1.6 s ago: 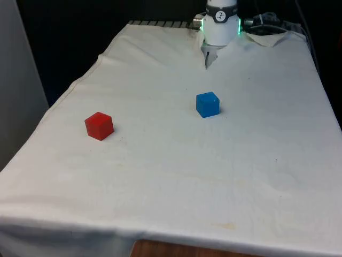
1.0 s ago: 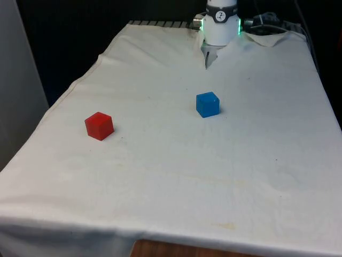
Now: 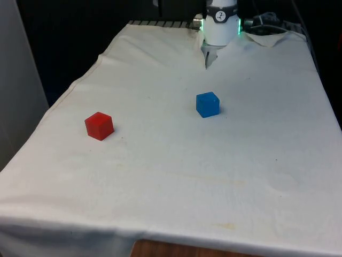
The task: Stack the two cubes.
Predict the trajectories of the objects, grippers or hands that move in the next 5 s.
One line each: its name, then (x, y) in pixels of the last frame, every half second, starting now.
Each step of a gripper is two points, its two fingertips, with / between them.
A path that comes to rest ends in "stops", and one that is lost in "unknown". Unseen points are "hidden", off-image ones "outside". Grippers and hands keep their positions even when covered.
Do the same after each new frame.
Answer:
black two-finger gripper: (160, 16)/(204, 18) (145, 31)/(187, 34) (130, 46)/(171, 50) (117, 60)/(155, 66) (105, 75)/(141, 82) (99, 87)/(134, 94) (92, 96)/(125, 104) (89, 104)/(121, 111) (87, 110)/(117, 118) (87, 116)/(114, 124) (89, 120)/(110, 128)

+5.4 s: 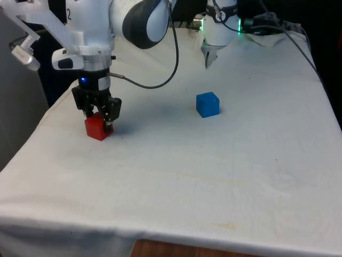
red cube: (99, 126) (99, 123) (99, 112) (100, 99) (102, 88) (107, 77) (116, 67) (127, 63) (139, 61) (150, 59) (162, 58)
black two-finger gripper: (91, 124)/(107, 131) (90, 120)/(107, 127) (91, 110)/(108, 117) (92, 97)/(109, 104) (93, 86)/(111, 93) (98, 75)/(116, 82) (107, 65)/(125, 71) (118, 61)/(136, 67) (129, 59)/(148, 65) (140, 57)/(159, 63) (152, 56)/(171, 62)

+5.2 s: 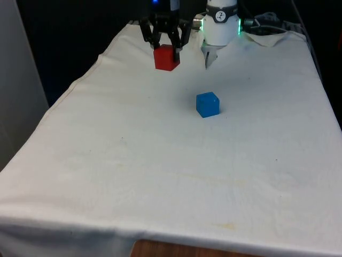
red cube: (167, 57) (180, 59) (193, 60) (204, 67) (206, 75) (209, 83) (210, 88) (210, 89) stops
black two-finger gripper: (157, 55)/(176, 61) (170, 57)/(190, 62) (183, 59)/(203, 64) (194, 66)/(213, 71) (197, 74)/(216, 79) (200, 83)/(219, 88) (200, 86)/(221, 92) (197, 86)/(223, 93) (195, 86)/(224, 94) (195, 76)/(226, 83) (195, 65)/(228, 71)

